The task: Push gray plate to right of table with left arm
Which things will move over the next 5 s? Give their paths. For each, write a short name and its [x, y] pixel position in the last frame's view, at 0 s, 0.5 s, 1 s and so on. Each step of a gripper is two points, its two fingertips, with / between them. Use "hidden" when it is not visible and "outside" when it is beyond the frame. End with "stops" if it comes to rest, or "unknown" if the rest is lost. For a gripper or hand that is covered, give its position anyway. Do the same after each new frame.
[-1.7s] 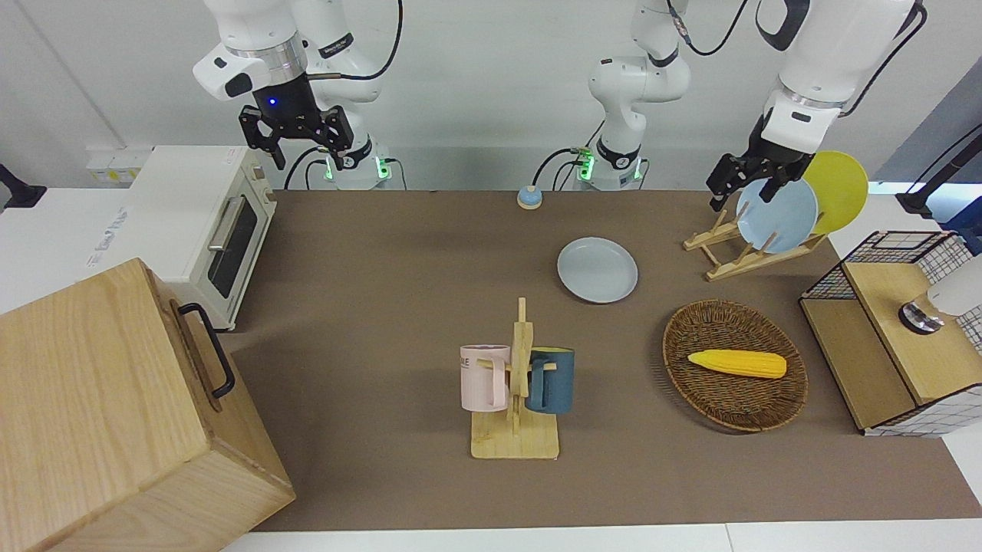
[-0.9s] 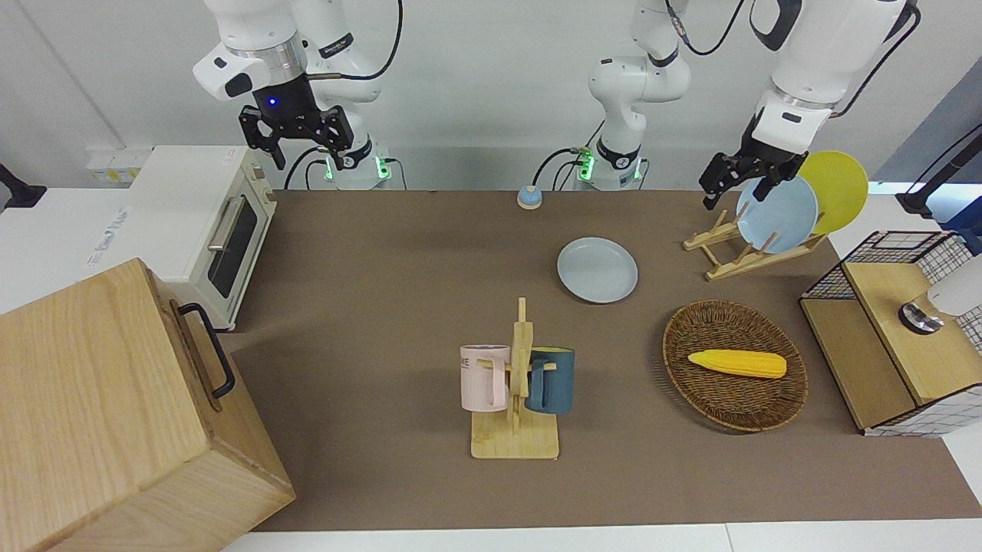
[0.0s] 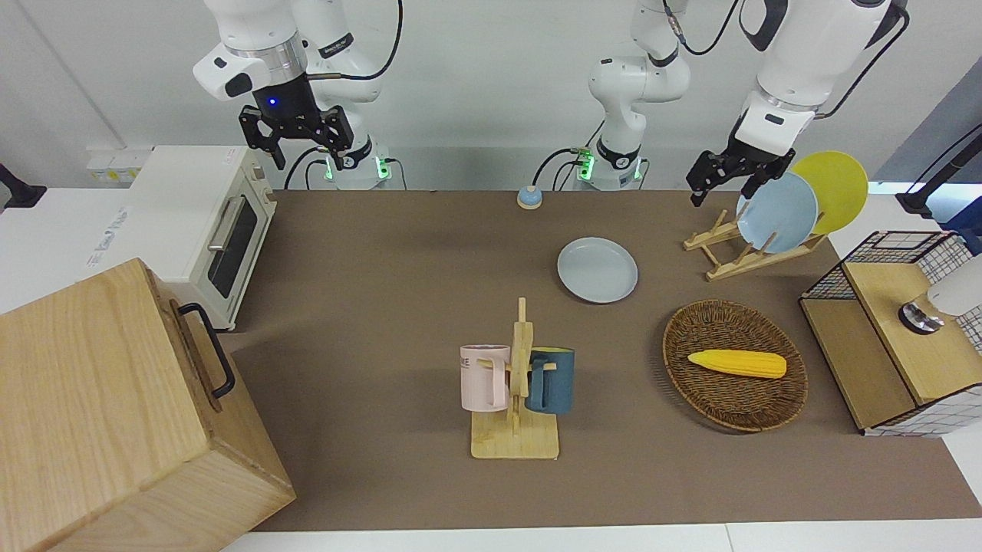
robot's left gripper: [697, 203]/[743, 195] [683, 218]/[727, 210] [669, 239]/[706, 231] [655, 248]/[690, 241] [642, 258]/[674, 250] [628, 257]/[660, 251] [618, 257]/[648, 252] [618, 258]/[641, 254] [623, 258]/[630, 257] stops

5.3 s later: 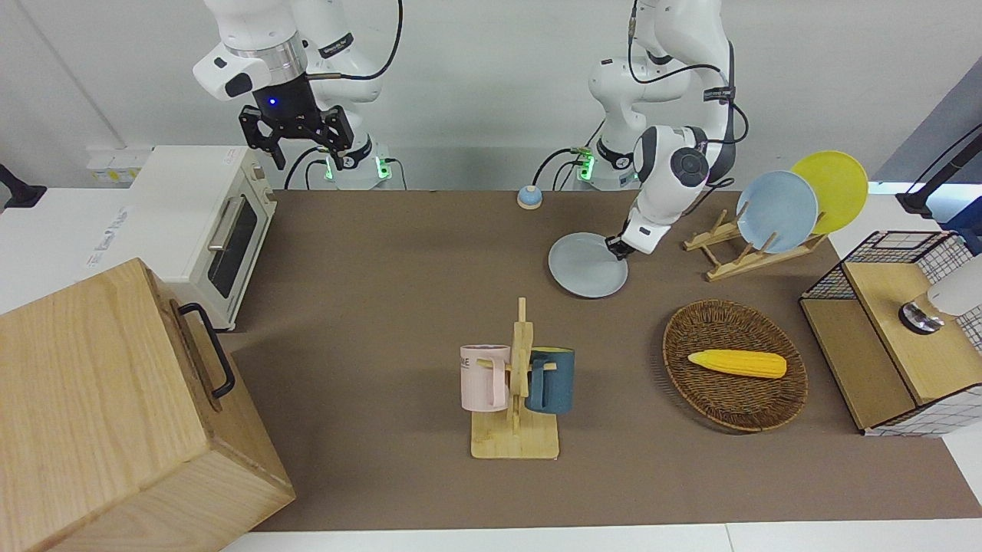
gray plate: [588, 265] [570, 264] [536, 260] [505, 257] [489, 256] [466, 258] [449, 260] [443, 262] stops
robot's left gripper: [604, 255]/[605, 255] [580, 253]/[581, 253] [557, 249]/[558, 248] [534, 245]/[535, 245] [518, 246]/[519, 245] [499, 248]/[500, 247] [481, 250]/[482, 249] [475, 250]/[476, 250] [468, 252]/[476, 250] [457, 254]/[479, 247] [481, 247]/[512, 234]

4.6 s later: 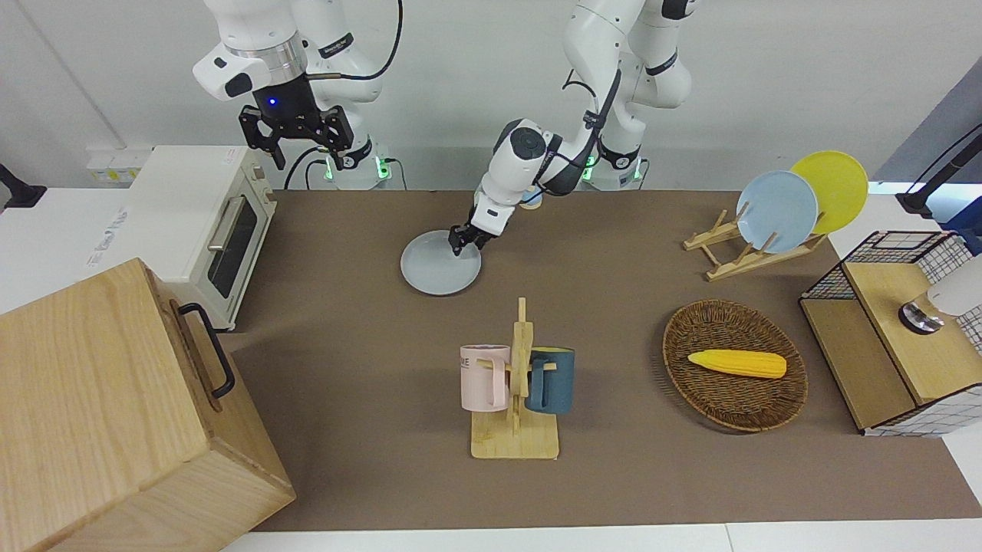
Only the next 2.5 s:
robot's left gripper: [459, 253]/[481, 246] [492, 246]/[524, 233] [561, 250]/[597, 240] [625, 247]/[665, 243] [663, 214]/[709, 210] [683, 199]/[732, 197]

